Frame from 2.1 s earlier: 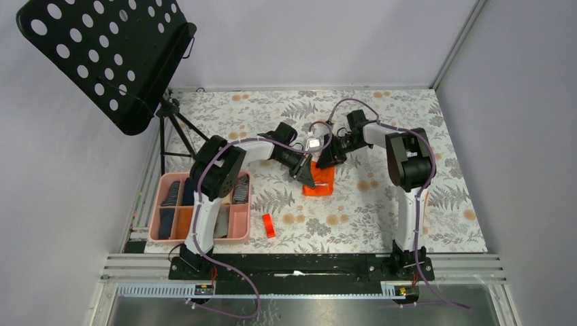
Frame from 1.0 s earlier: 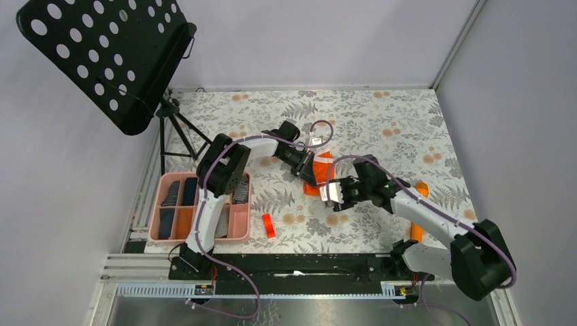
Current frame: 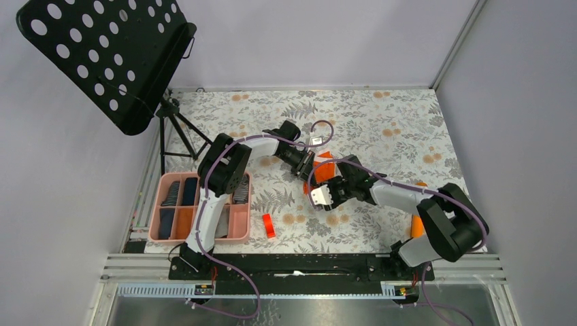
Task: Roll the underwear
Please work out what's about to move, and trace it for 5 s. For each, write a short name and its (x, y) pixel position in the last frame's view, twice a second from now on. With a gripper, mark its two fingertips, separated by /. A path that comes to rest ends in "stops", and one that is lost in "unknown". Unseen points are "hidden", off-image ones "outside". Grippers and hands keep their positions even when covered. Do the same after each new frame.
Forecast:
orange underwear with white trim: (319, 173) (320, 177) (321, 181) (324, 181) (328, 180) (329, 181) (324, 182) (321, 181) stops
robot's left gripper: (316, 186)/(317, 186) (309, 175)/(312, 176) (293, 159)/(295, 175) (316, 177)/(313, 193) (321, 185)/(319, 193) (320, 189)/(319, 191) (319, 190)/(319, 192) (318, 192)/(318, 194) (321, 186)/(322, 187) stops
robot's right gripper: (326, 198)/(322, 188) (322, 190)/(321, 188) (321, 195)/(321, 193) (325, 190)/(325, 189) (325, 189)/(325, 189) (332, 180)/(334, 178) (333, 182)/(334, 181) (334, 171)/(336, 171) (371, 130)/(381, 123) (338, 195)/(339, 181) (330, 198)/(327, 184)

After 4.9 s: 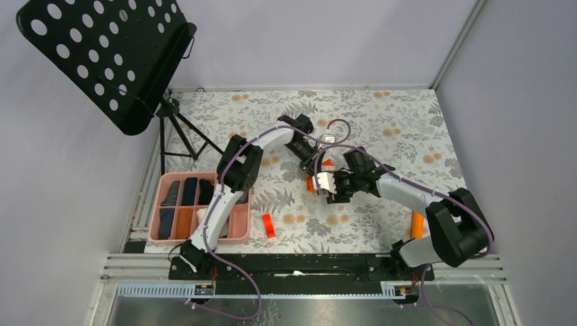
robot's left gripper: (321, 183)/(322, 184) (320, 183)/(321, 183) (301, 163)/(303, 165) (290, 167)/(293, 181) (311, 178)/(309, 193) (315, 182)/(312, 193) (315, 187)/(314, 191) (319, 189)/(319, 191) (318, 186)/(318, 185) (318, 186)/(318, 185) (313, 183)/(315, 182)
robot's right gripper: (329, 199)/(327, 185) (329, 193)/(326, 182) (322, 183)/(322, 183) (320, 186)/(320, 186) (321, 188)/(321, 188) (320, 190)/(320, 190) (331, 176)/(333, 172) (341, 160)/(345, 157) (348, 162)/(355, 152) (327, 192)/(327, 175) (323, 181)/(323, 181)

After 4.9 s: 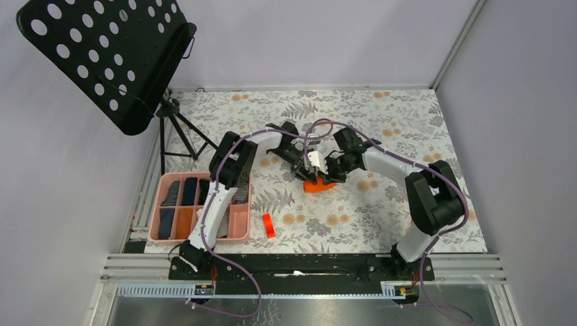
orange underwear with white trim: (319, 183) (316, 181) (316, 180) (318, 176) (320, 174) (312, 169) (270, 161) (237, 177) (216, 204) (227, 212) (241, 203)
robot's left gripper: (315, 185)/(317, 183) (293, 147)/(298, 152) (309, 167)/(309, 183) (318, 172)/(314, 189) (320, 172)/(318, 180) (318, 166)/(318, 170) (279, 152)/(281, 156) (220, 162)/(225, 165) (213, 200)/(217, 203) (228, 205)/(231, 209) (241, 197)/(244, 201)
robot's right gripper: (323, 182)/(323, 182) (322, 179)/(322, 179) (321, 176)/(321, 176) (321, 176)/(321, 176) (323, 175)/(323, 175) (349, 147)/(356, 148) (361, 144)/(370, 145) (362, 146)/(372, 147) (363, 147)/(374, 147) (363, 150)/(374, 151) (362, 156)/(373, 157)

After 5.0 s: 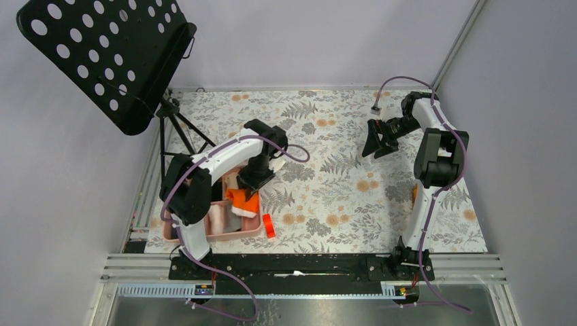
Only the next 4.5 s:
orange underwear with white trim: (243, 203) (252, 204) (254, 207) (259, 208) (264, 207) (268, 206) stops
pink divided organizer tray: (211, 203) (220, 201) (220, 201) (223, 200) (227, 199) stops
small red block: (269, 225) (282, 223) stops
robot's left gripper: (243, 196)/(247, 200) (251, 199)/(256, 200) (254, 201)/(259, 202) (258, 204)/(263, 206) (262, 208)/(267, 208) (261, 202)/(275, 199) (260, 172)/(280, 174) (265, 116)/(289, 129) (276, 113)/(299, 127) (257, 88)/(284, 97)
robot's right gripper: (362, 156)/(373, 158) (361, 158)/(372, 161) (359, 156)/(369, 160) (358, 158)/(367, 162) (356, 158)/(365, 163) (356, 159)/(365, 164) (359, 154)/(368, 157) (382, 115)/(405, 114) (379, 104)/(404, 103) (393, 94)/(420, 94)

